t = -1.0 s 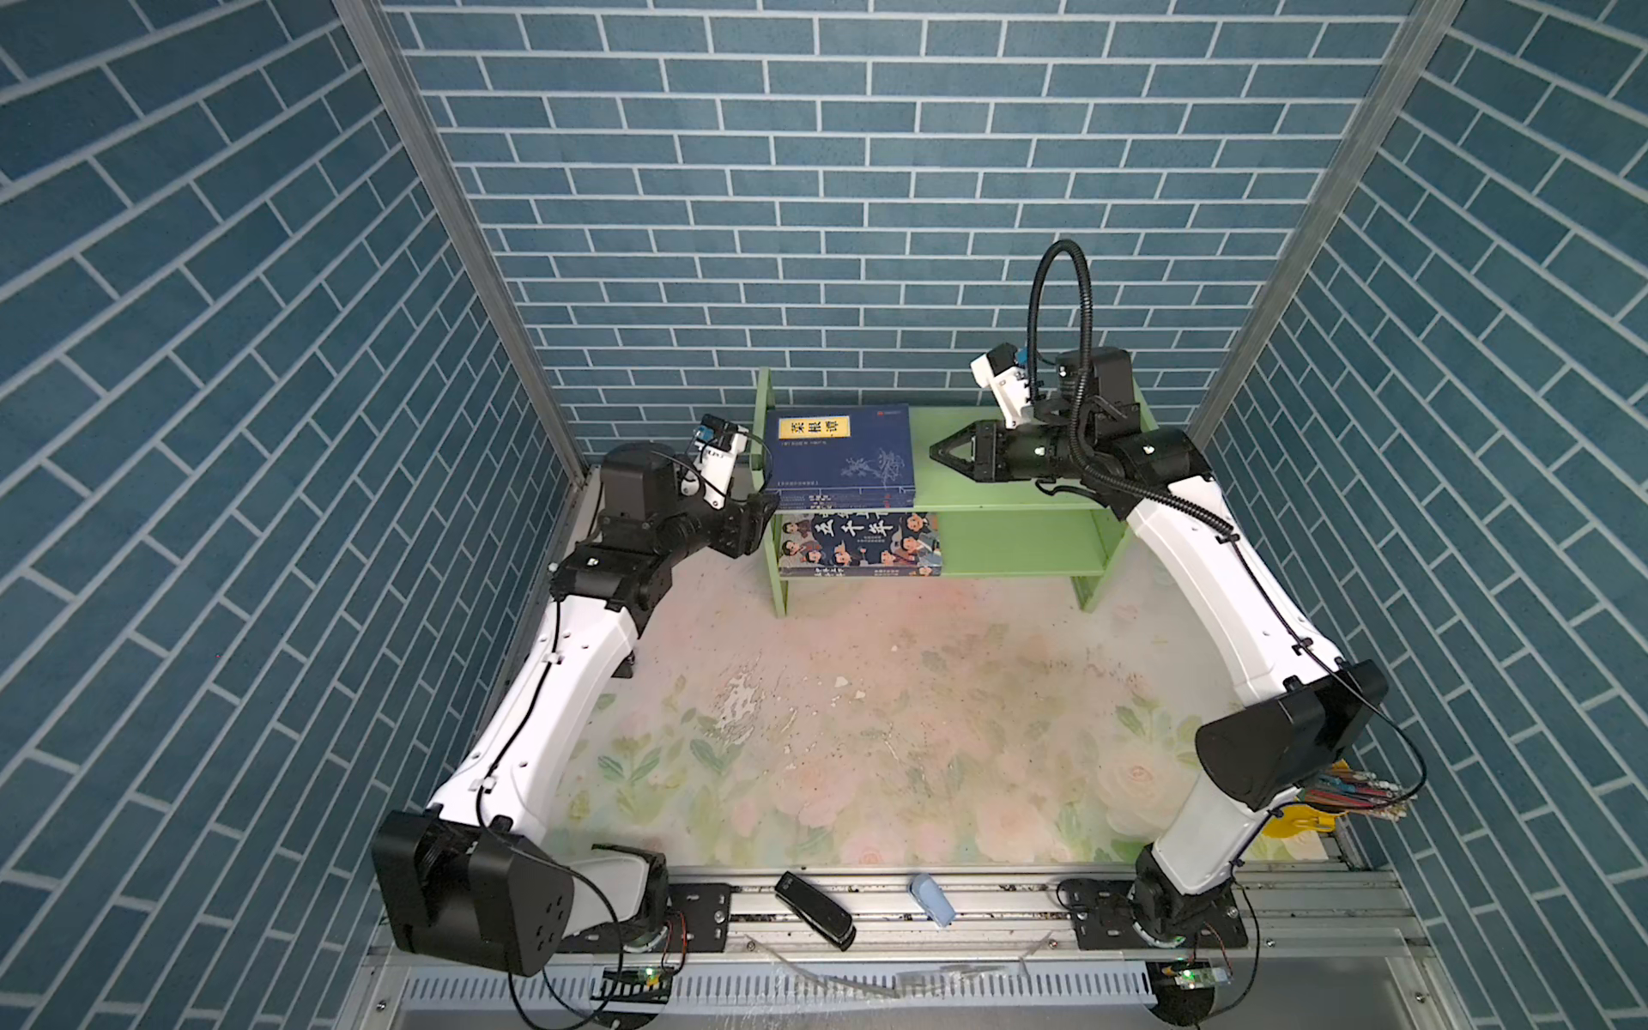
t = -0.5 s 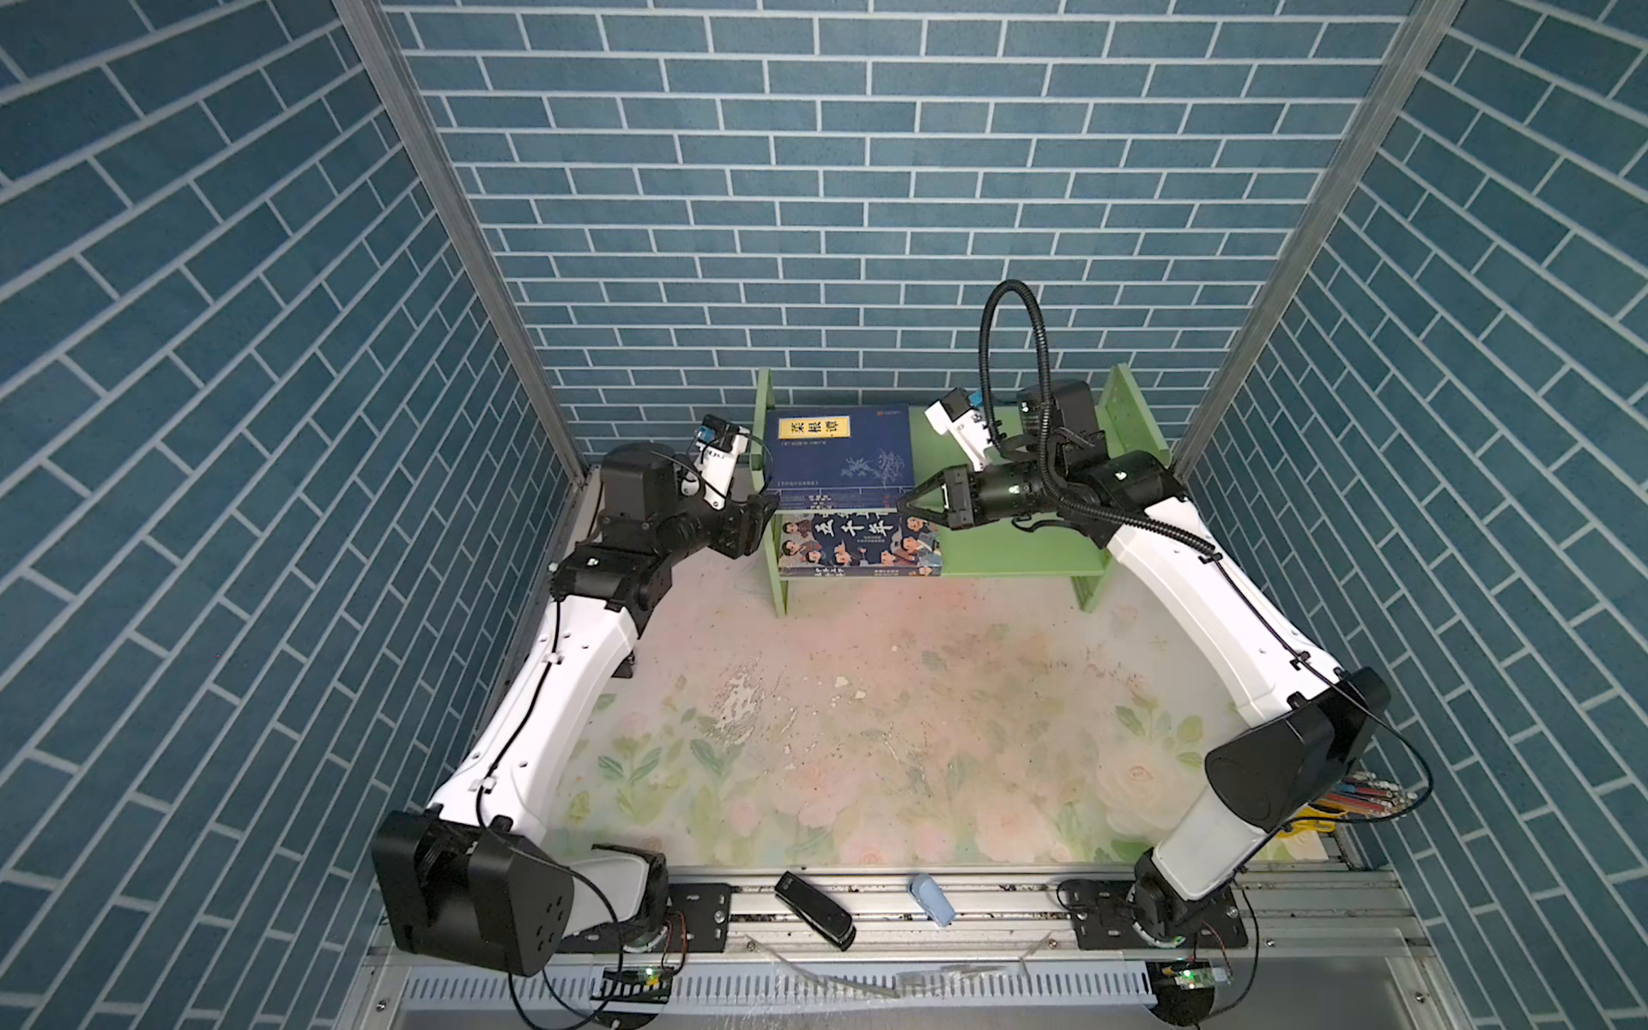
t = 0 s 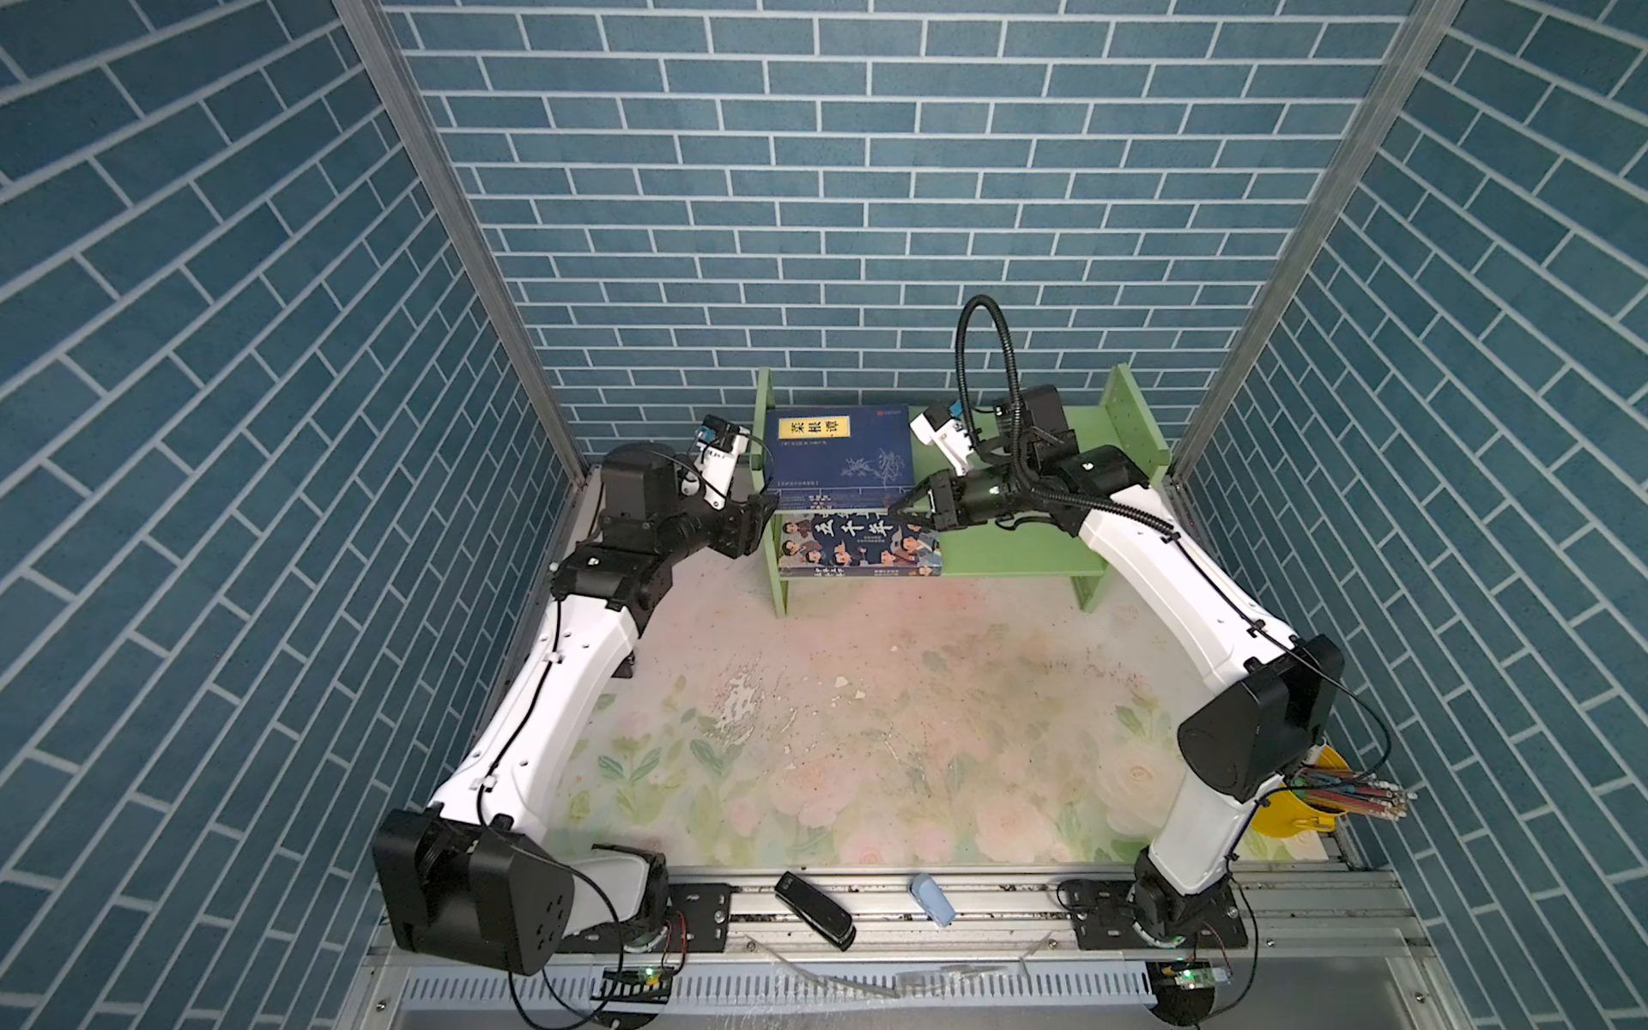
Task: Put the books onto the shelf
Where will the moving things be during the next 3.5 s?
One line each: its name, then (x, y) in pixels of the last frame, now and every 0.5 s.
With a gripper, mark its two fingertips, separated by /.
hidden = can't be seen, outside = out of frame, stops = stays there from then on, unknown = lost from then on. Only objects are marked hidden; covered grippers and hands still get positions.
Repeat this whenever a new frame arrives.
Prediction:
robot's left gripper: (734, 481)/(777, 500) (731, 490)/(775, 510) (712, 563)/(772, 596) (702, 640)/(757, 660) (671, 627)/(725, 631) (651, 604)/(708, 606) stops
robot's right gripper: (890, 514)/(893, 514) (890, 515)/(899, 514) (941, 591)/(985, 576) (1009, 637)/(1070, 636) (1105, 629)/(1178, 644) (1126, 630)/(1195, 647) (1122, 622)/(1186, 639) (1118, 608)/(1178, 622)

